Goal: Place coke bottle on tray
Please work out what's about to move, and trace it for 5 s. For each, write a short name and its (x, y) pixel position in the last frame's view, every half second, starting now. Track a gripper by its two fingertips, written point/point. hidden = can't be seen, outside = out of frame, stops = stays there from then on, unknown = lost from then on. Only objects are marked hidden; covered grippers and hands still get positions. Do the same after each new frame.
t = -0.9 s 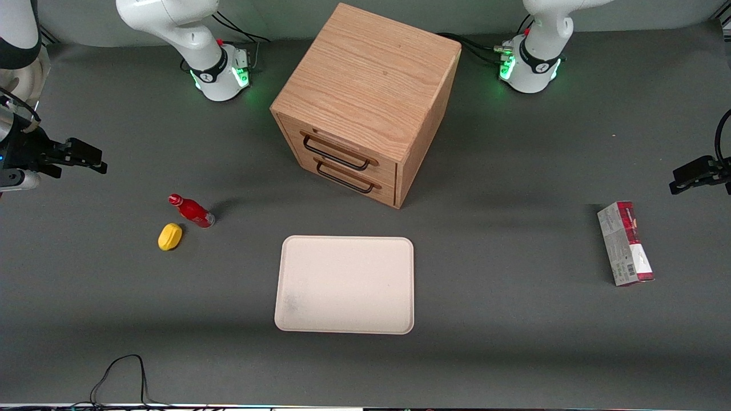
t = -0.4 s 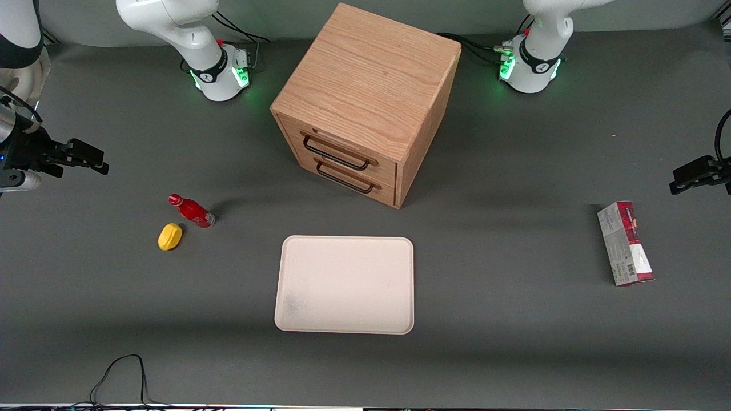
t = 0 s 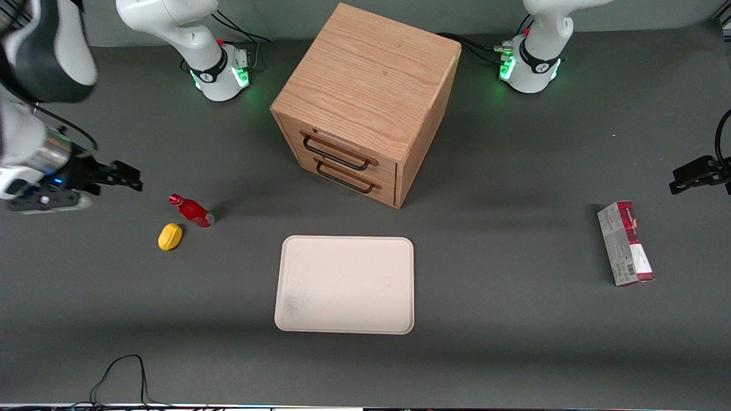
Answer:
red coke bottle: (194, 212) (194, 212) (194, 212) (194, 212) (186, 216) (181, 224) (177, 233) (212, 263) (260, 300) (282, 304) (281, 304)
gripper: (100, 191)/(138, 187) (148, 201)/(180, 198) (160, 204)/(191, 201) (171, 206)/(188, 204) (170, 209)/(181, 209) (130, 207)/(144, 206) (133, 221)/(149, 221) (200, 261)/(216, 261) (241, 296)/(255, 296) (266, 301)/(279, 301) (267, 302)/(284, 301)

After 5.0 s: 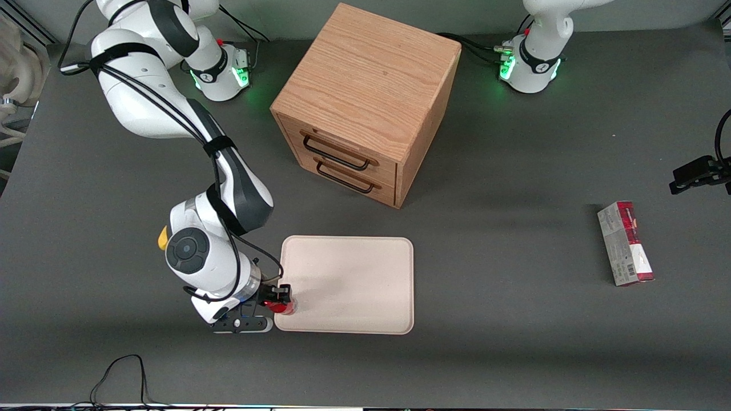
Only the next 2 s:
gripper: (265, 302)/(285, 302) (257, 309)/(291, 308) (231, 288)/(268, 285) (166, 239)/(205, 235) (89, 175)/(130, 170)

